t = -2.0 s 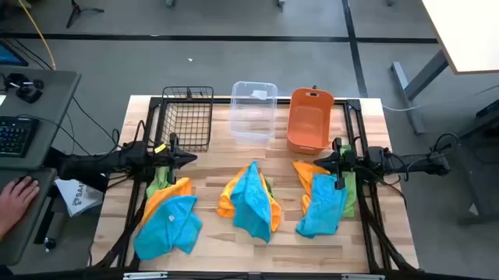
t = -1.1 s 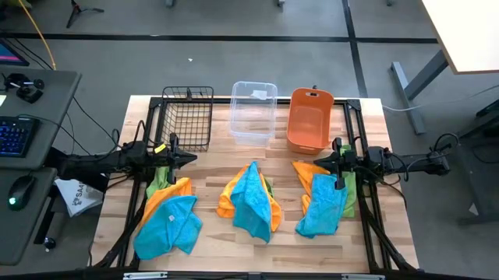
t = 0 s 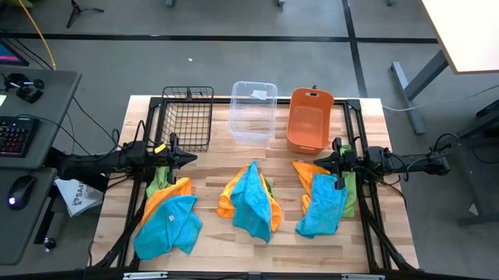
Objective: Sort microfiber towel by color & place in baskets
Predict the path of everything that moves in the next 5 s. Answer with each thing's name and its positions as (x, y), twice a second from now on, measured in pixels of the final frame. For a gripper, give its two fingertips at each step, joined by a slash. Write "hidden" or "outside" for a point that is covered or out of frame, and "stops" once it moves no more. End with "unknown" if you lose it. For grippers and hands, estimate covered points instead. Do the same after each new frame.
blue microfiber towel: (168, 227) (168, 227) (168, 227) (168, 227) (168, 227) (168, 227) (168, 227) (165, 192) (161, 149) (157, 106) (162, 101)
robot's left gripper: (196, 158)/(196, 158) (196, 156)/(196, 157) (189, 133)/(189, 133) (200, 199)/(200, 202) (179, 205)/(178, 216) (188, 192)/(187, 203) (194, 198)/(194, 206) (197, 206)/(197, 206) (198, 157)/(198, 157) (163, 79)/(163, 79) (178, 85)/(178, 85)

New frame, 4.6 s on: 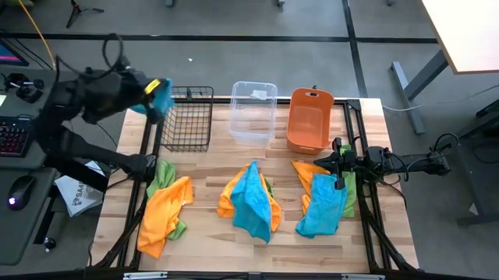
blue microfiber towel: (156, 97) (164, 103) (172, 108) (179, 115) (187, 122) (192, 126) stops
blue microfiber towel: (252, 203) (252, 203) (252, 203) (252, 203) (252, 203) (252, 203) (252, 203) (252, 203) (252, 201) (228, 163) (215, 147)
robot's left gripper: (168, 81)/(168, 81) (176, 85)/(176, 85) (169, 82)/(169, 82) (188, 107)/(188, 107) (182, 104)/(185, 108) (199, 124)/(204, 131) (232, 179)/(227, 190) (253, 197)/(249, 208) (253, 190)/(252, 195) (221, 125)/(221, 125) (139, 70)/(139, 70)

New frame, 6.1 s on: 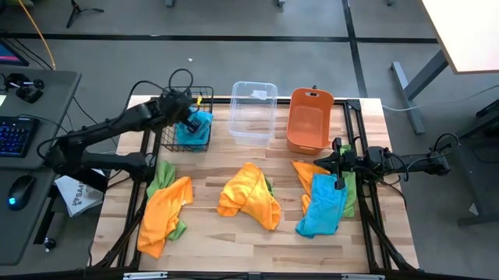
blue microfiber towel: (324, 205) (324, 205) (324, 205) (324, 205) (324, 205) (324, 205) (324, 205) (324, 205) (324, 205) (323, 206) (314, 193)
robot's left gripper: (191, 110)/(191, 110) (176, 112)/(180, 115) (178, 101)/(185, 105) (188, 110)/(193, 114) (212, 129)/(210, 135) (194, 127)/(189, 134) (187, 125)/(182, 134) (189, 129)/(186, 137) (190, 127)/(187, 135) (190, 128)/(188, 135) (189, 115)/(189, 123)
robot's right gripper: (314, 162)/(314, 162) (314, 162)/(314, 162) (314, 162)/(314, 162) (314, 162)/(314, 162) (314, 161)/(314, 161) (342, 133)/(342, 133) (324, 128)/(324, 128) (275, 148)/(275, 148) (327, 178)/(335, 173) (328, 185)/(339, 180) (325, 184)/(325, 183)

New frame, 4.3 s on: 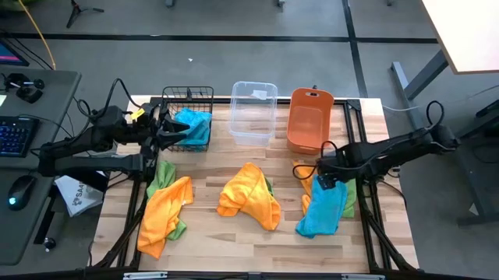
blue microfiber towel: (324, 205) (322, 208) (291, 145) (248, 122) (202, 113) (184, 114) stops
robot's left gripper: (190, 127)/(187, 135) (190, 124)/(188, 132) (187, 108)/(190, 117) (140, 81)/(141, 93) (142, 85)/(142, 96) (143, 87)/(143, 98) (155, 93)/(156, 103) (203, 119)/(204, 128) (217, 160)/(217, 169) (218, 154)/(219, 164) (218, 154)/(219, 164)
robot's right gripper: (329, 185)/(342, 180) (331, 186)/(332, 185) (300, 139)/(300, 139) (226, 99)/(226, 99) (188, 91)/(188, 91) (187, 113)/(190, 112) (200, 113)/(208, 102) (256, 137)/(260, 121) (273, 186)/(280, 176) (261, 208)/(271, 202) (260, 207)/(268, 204)

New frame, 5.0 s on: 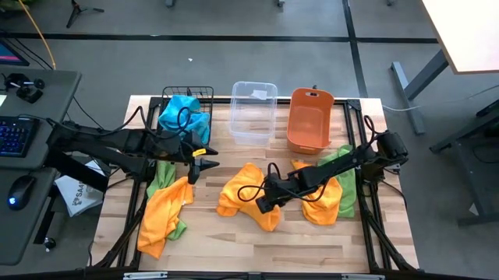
orange microfiber towel: (249, 198) (256, 201) (252, 120) (251, 108) (252, 113) (253, 119) stops
orange microfiber towel: (319, 193) (319, 193) (319, 193) (319, 193) (319, 193) (319, 193) (319, 193) (319, 193) (318, 193) (289, 151) (252, 99)
robot's left gripper: (218, 154)/(219, 164) (202, 138)/(202, 147) (176, 113)/(175, 123) (179, 115)/(178, 125) (179, 112)/(178, 121) (179, 111)/(180, 121) (182, 114)/(183, 123) (181, 110)/(183, 118) (180, 108)/(183, 116) (177, 103)/(181, 110) (176, 102)/(179, 108)
robot's right gripper: (260, 207)/(268, 204) (262, 196)/(263, 196) (261, 107)/(261, 106) (254, 95)/(254, 95) (252, 106)/(253, 106) (247, 114)/(254, 104) (281, 165)/(284, 151) (320, 210)/(327, 196) (324, 205)/(325, 202) (293, 181)/(293, 181) (261, 90)/(261, 90)

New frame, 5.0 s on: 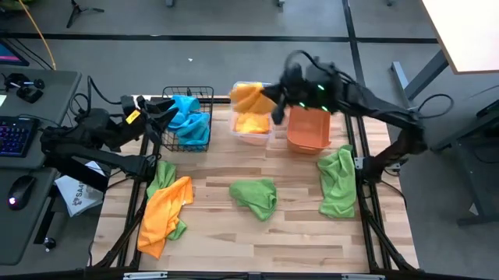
orange microfiber towel: (252, 99) (247, 111) (253, 114) stops
orange microfiber towel: (164, 215) (164, 215) (164, 215) (164, 215) (164, 215) (164, 215) (164, 215) (164, 215) (163, 215) (207, 184) (242, 114)
robot's left gripper: (176, 102)/(179, 108) (176, 101)/(179, 108) (176, 101)/(179, 108) (176, 101)/(178, 108) (176, 102)/(179, 109) (198, 138)/(200, 146) (170, 181)/(175, 189) (167, 182)/(171, 191) (171, 188)/(172, 192) (207, 159)/(207, 159) (237, 78)/(237, 78)
robot's right gripper: (261, 90)/(261, 90) (244, 97)/(244, 97) (260, 95)/(260, 95) (248, 108)/(249, 107) (249, 106)/(257, 98) (262, 114)/(271, 101) (288, 108)/(298, 92) (303, 121)/(315, 108) (305, 141)/(317, 132) (303, 138)/(315, 129) (303, 133)/(314, 125)

